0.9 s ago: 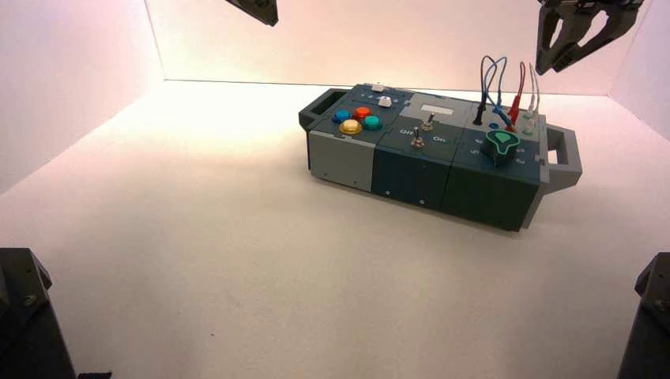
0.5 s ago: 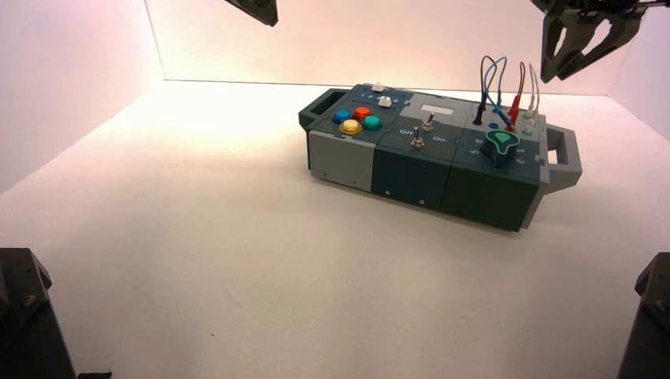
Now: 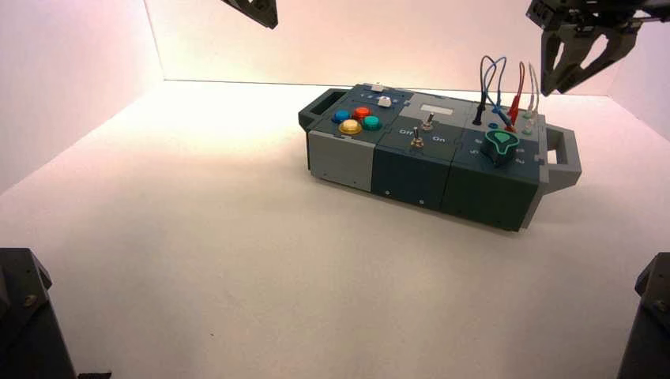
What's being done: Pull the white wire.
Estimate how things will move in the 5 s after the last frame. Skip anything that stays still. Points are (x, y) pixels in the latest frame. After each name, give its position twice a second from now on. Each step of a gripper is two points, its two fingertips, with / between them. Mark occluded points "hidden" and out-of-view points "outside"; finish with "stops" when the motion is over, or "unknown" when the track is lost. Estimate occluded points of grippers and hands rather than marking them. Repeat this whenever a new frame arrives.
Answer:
white wire: (534, 96) (534, 96) (534, 96) (535, 96) (535, 97) (534, 97) (534, 97) (537, 90) (541, 83) (540, 82) (544, 101)
robot's left gripper: (263, 10)/(272, 15) (264, 17)/(272, 22) (268, 11)/(277, 16) (270, 4)/(279, 9) outside stops
robot's right gripper: (549, 79)/(590, 76) (547, 95)/(586, 91) (548, 91)/(587, 88) (546, 100)/(585, 97) (540, 101)/(578, 98) (543, 102)/(579, 100) (537, 108)/(570, 107) (551, 107)/(551, 107) (562, 73)/(562, 73) (559, 68)/(569, 67) (546, 60)/(585, 58)

